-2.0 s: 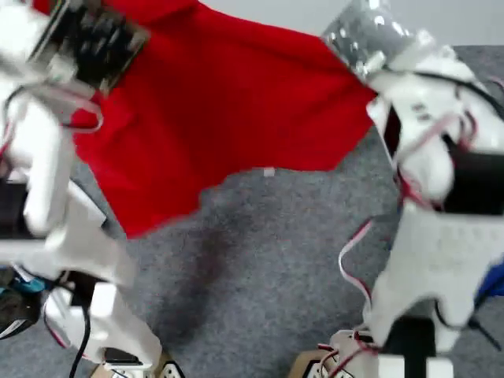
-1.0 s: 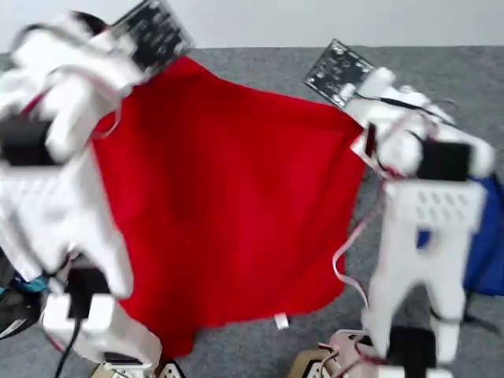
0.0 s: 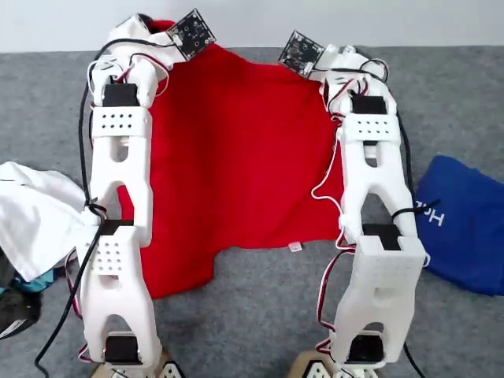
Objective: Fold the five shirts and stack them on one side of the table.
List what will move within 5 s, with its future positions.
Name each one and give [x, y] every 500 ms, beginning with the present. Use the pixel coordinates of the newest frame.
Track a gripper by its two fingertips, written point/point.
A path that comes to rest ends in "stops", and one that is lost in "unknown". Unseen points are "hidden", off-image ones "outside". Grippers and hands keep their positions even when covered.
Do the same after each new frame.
red shirt: [227, 161] [225, 188] [223, 206] [226, 215] [228, 217] [231, 220] stops
left gripper: [146, 28]/[152, 31] [139, 89]/[144, 92] [135, 151]/[139, 151] [123, 232]/[127, 229] [122, 261]/[124, 256] [121, 249]/[111, 240] [133, 216]/[109, 212] [144, 206]/[122, 204] [146, 205]/[129, 203] stops
right gripper: [328, 85]/[333, 83] [337, 129]/[342, 127] [337, 171]/[342, 169] [334, 205]/[339, 204] [332, 226]/[339, 223] [343, 208]/[361, 203] [341, 191]/[365, 183] [341, 184]/[364, 180] [342, 179]/[363, 177] stops

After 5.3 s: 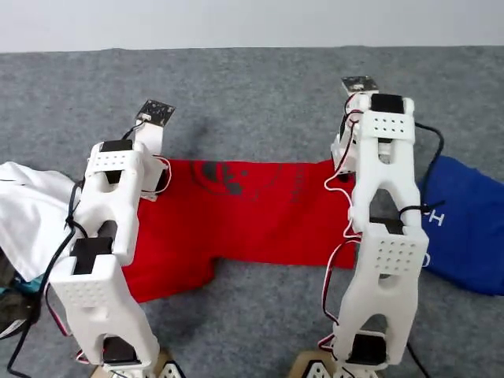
left gripper: [146, 205]/[130, 203] [146, 205]/[130, 203] [146, 205]/[130, 203] [146, 205]/[130, 203] [146, 205]/[130, 203] [146, 205]/[130, 203] [147, 205]/[130, 203] [147, 205]/[131, 203] [135, 187]/[117, 185] [58, 219]/[44, 221] outside
right gripper: [343, 180]/[364, 179] [334, 185]/[356, 185] [341, 187]/[361, 186] [347, 173]/[367, 174] [352, 158]/[371, 159] [345, 156]/[365, 156] [332, 166]/[352, 164] [368, 163]/[386, 165] [354, 148]/[374, 147] [300, 183]/[319, 176] [246, 227]/[261, 216]

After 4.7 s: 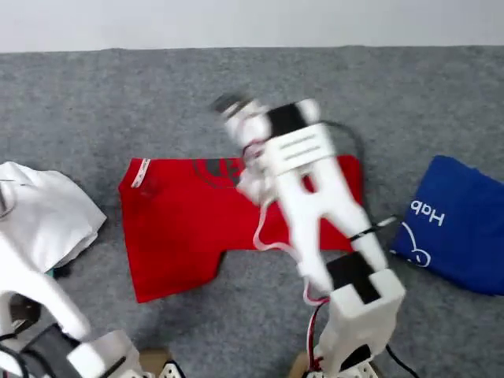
red shirt: [235, 215] [235, 215] [235, 216] [235, 215] [237, 212] [239, 209] [242, 206] stops
left gripper: [12, 248]/[2, 254] outside outside outside outside outside outside outside outside [46, 244]/[28, 250] [48, 247]/[29, 254]
right gripper: [266, 208]/[283, 198] [232, 239]/[246, 227] [199, 270]/[208, 257] [173, 290]/[178, 277] [181, 263]/[185, 255] [188, 237]/[191, 233] [193, 213]/[198, 208] [182, 215]/[187, 210] [201, 200]/[207, 195] [243, 176]/[255, 170] [304, 179]/[337, 175]

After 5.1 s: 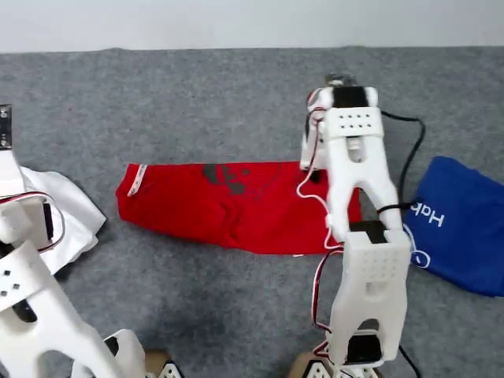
red shirt: [244, 205] [244, 205] [228, 204] [213, 204] [200, 202] [190, 200] [180, 197] stops
left gripper: [49, 248]/[30, 254] [49, 248]/[30, 254] [49, 248]/[30, 254] [49, 248]/[30, 254] [50, 249]/[31, 255] [51, 250]/[32, 256] [53, 250]/[34, 257] [43, 254]/[25, 261] [32, 258]/[17, 265] [28, 260]/[13, 267] [28, 260]/[13, 267]
right gripper: [317, 181]/[354, 178] [320, 207]/[363, 209] [286, 205]/[313, 205] [251, 204]/[263, 202] [217, 204]/[221, 201] [181, 205]/[186, 201] [146, 206]/[151, 201] [149, 217]/[157, 204] [152, 228]/[163, 207] [180, 212]/[196, 193] [206, 221]/[226, 204]

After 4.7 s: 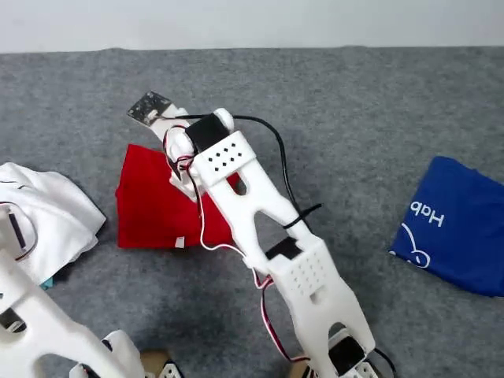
red shirt: [180, 199] [180, 201] [180, 201] [180, 201] [180, 201] [193, 206] [241, 215] [280, 210] [287, 204] stops
left gripper: [28, 260]/[13, 267] [28, 260]/[13, 267] [28, 260]/[13, 267] [30, 261]/[15, 267] [31, 261]/[16, 268] [31, 261]/[16, 268] [44, 253]/[26, 259] [85, 242]/[63, 245] [77, 244]/[56, 247] [46, 252]/[28, 259] [40, 260]/[24, 266]
right gripper: [197, 199]/[216, 182] [213, 236]/[232, 218] [214, 209]/[238, 195] [210, 207]/[238, 196] [211, 206]/[233, 199] [226, 208]/[235, 204] [276, 206]/[281, 203] [321, 191]/[326, 186] [310, 190]/[321, 181] [277, 216]/[291, 204] [250, 250]/[263, 238]

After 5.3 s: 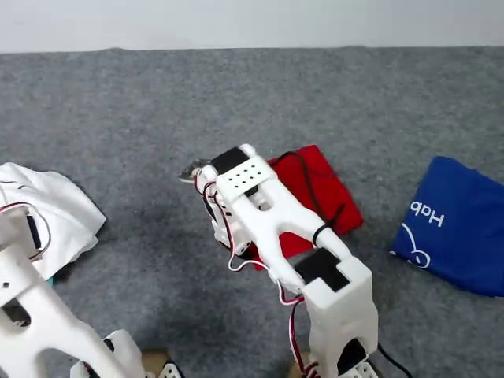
right gripper: [246, 258]/[258, 246] [251, 258]/[263, 247] [258, 248]/[269, 238] [252, 238]/[265, 227] [247, 241]/[260, 230] [248, 213]/[262, 203] [244, 195]/[257, 186] [252, 200]/[265, 190] [250, 237]/[262, 226] [245, 236]/[257, 225] [251, 233]/[264, 222]

